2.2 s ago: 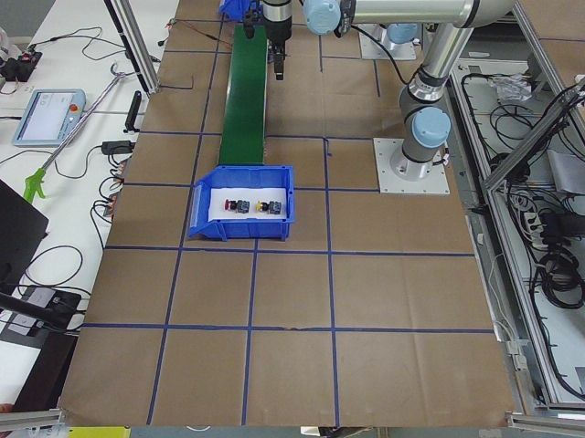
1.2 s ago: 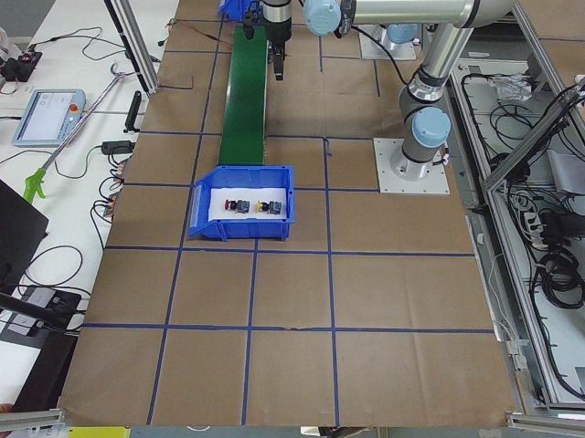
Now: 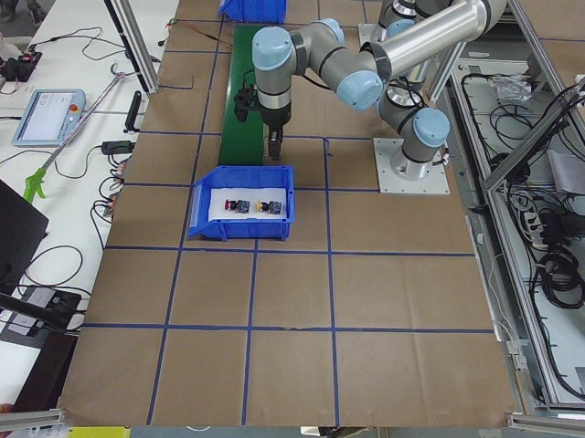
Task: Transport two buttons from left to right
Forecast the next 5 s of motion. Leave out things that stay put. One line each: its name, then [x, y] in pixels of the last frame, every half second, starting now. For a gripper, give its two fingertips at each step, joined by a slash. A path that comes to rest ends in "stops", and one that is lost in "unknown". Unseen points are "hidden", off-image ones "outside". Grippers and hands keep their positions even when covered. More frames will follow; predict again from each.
yellow push button: [269, 207] [269, 207] [269, 207] [269, 207] [269, 207] [269, 207] [268, 203] [268, 198] [266, 177] [258, 160] [248, 138]
robot's left gripper: [276, 158]/[279, 133] [266, 183]/[270, 157] [256, 201]/[259, 177] [258, 211]/[260, 188] [264, 215]/[266, 192] [266, 217]/[267, 196] [266, 213]/[267, 202] [264, 205]/[265, 195] [264, 185]/[265, 175] [252, 169]/[252, 159] [241, 133]/[242, 124]

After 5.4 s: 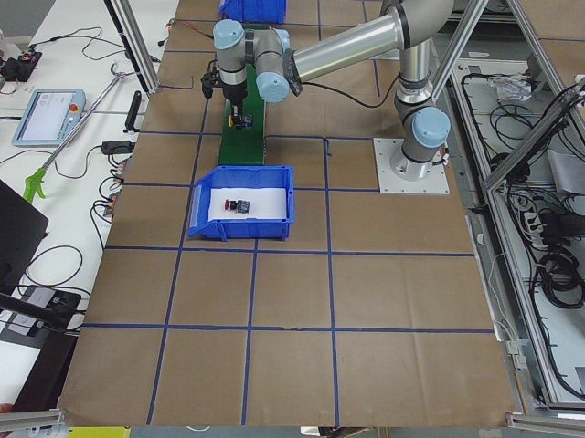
robot's left gripper: [239, 129]/[240, 121] [241, 134]/[241, 126] [242, 137]/[242, 129] [239, 138]/[239, 122] [240, 123]/[240, 104] [243, 109]/[243, 91] [236, 134]/[237, 113] [235, 177]/[240, 154] [232, 192]/[237, 169] [229, 201]/[235, 178] [231, 210]/[237, 188]

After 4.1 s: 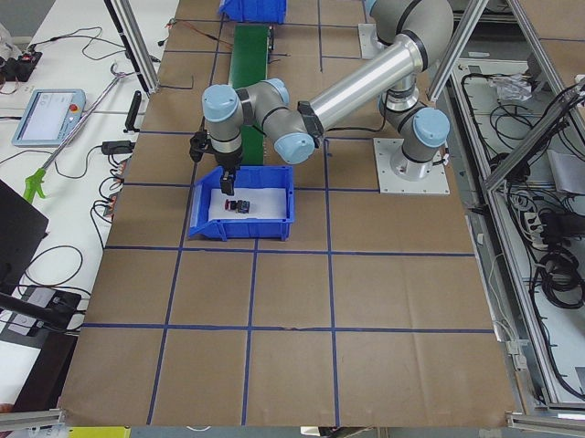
red push button: [237, 206] [237, 206] [237, 206] [237, 206] [236, 207] [235, 203] [234, 194] [234, 178] [235, 161] [237, 146] [240, 130]
robot's left gripper: [231, 193]/[236, 170] [229, 203]/[235, 180] [231, 211]/[237, 189] [233, 217]/[238, 195] [231, 215]/[235, 199] [230, 210]/[232, 202] [228, 198]/[231, 190] [232, 181]/[235, 173] [231, 168]/[233, 160] [230, 137]/[232, 129] [236, 124]/[237, 117]

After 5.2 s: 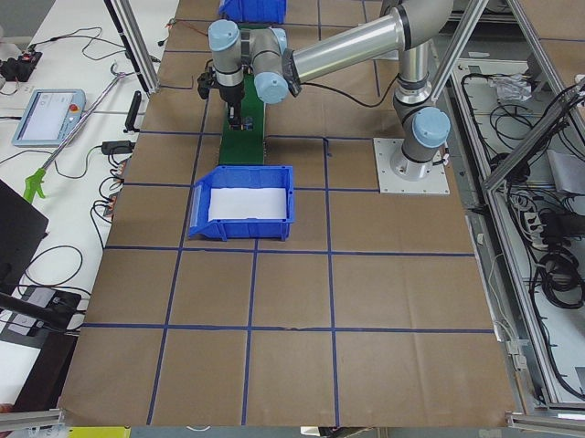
red push button: [241, 123] [242, 128] [242, 133] [242, 137] [243, 132] [244, 128] [244, 123] [245, 119] [245, 114] [245, 110] [246, 105]
robot's left gripper: [237, 129]/[238, 123] [239, 140]/[240, 134] [240, 144]/[241, 138] [234, 146]/[237, 130] [235, 131]/[238, 113] [257, 103]/[259, 84] [276, 85]/[276, 67] stops
robot's right gripper: outside [274, 4]/outside [261, 14]/[261, 3] [254, 23]/[254, 12] [249, 31]/[251, 20] [248, 34]/[250, 23] [248, 39]/[251, 28] [251, 43]/[254, 32] [254, 46]/[256, 37] [252, 36]/[253, 31] outside

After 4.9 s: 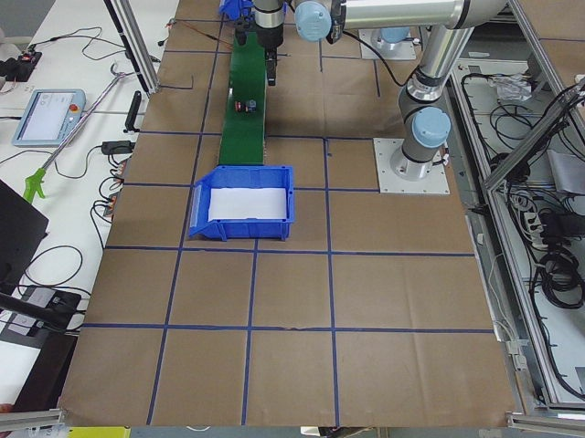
red push button: [246, 106] [246, 102] [246, 98] [246, 94] [247, 91] [248, 86] [248, 83] [248, 79] [248, 76] [248, 72] [249, 68]
robot's right gripper: outside outside outside outside outside [270, 2]/outside [269, 1]/outside outside outside outside outside

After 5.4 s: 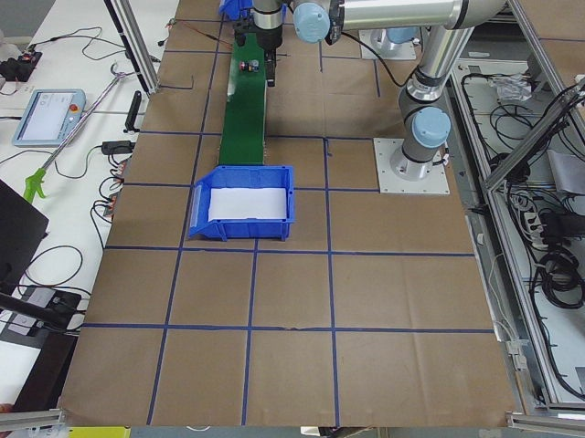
red push button: [249, 66] [249, 62] [249, 59] [250, 55] [250, 52] [250, 48] [250, 45] [250, 42] [250, 40] hidden hidden
robot's right gripper: outside [256, 6]/outside [254, 16]/[257, 6] [255, 28]/[259, 18] [254, 33]/[257, 24] [253, 37]/[257, 28] [253, 39]/[256, 30] [254, 42]/[257, 32] [255, 44]/[257, 36] [246, 26]/[247, 21] outside

